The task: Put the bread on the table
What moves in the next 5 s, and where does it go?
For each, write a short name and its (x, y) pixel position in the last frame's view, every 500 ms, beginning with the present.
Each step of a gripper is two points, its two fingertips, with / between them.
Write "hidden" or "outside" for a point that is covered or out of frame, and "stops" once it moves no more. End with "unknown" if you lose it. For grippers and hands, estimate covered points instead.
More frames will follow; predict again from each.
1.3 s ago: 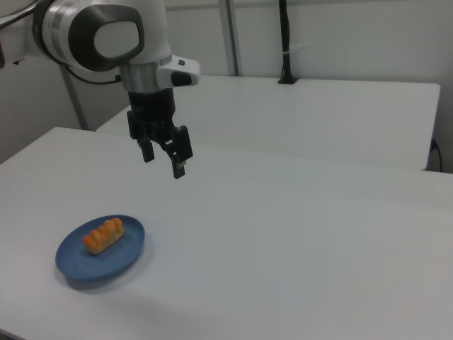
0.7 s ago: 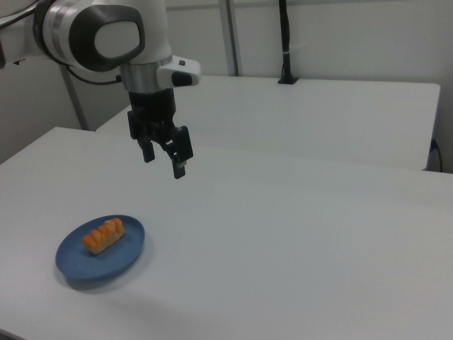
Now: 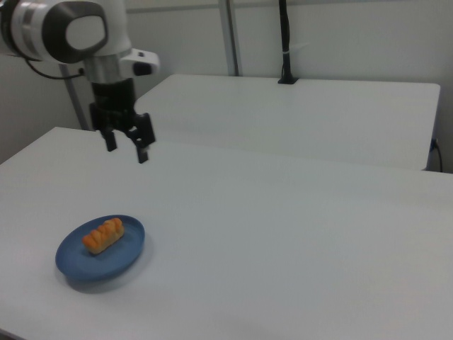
golden bread roll: (103, 236) (103, 236) (102, 236) (102, 236) (100, 229) (99, 221) (110, 201) (136, 176) (199, 215) (255, 253) (267, 285)
gripper: (144, 161)/(116, 151) (119, 177)/(92, 169) (128, 214)/(106, 206) (120, 236)/(101, 228) (115, 244)/(101, 236) (112, 238)/(107, 235) (105, 201)/(102, 199) (149, 179)/(144, 177) (215, 202)/(210, 200) (270, 258)/(264, 256) (280, 291)/(272, 287)

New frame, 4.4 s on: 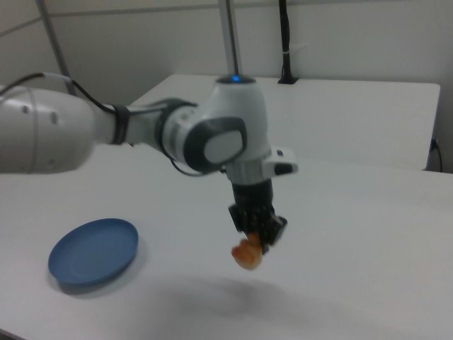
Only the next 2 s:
golden bread roll: (253, 248) (265, 280) (271, 297) stops
gripper: (266, 251)/(260, 248) (279, 289)/(273, 287) (288, 298)/(259, 286) (290, 298)/(256, 285) (287, 261)/(253, 249)

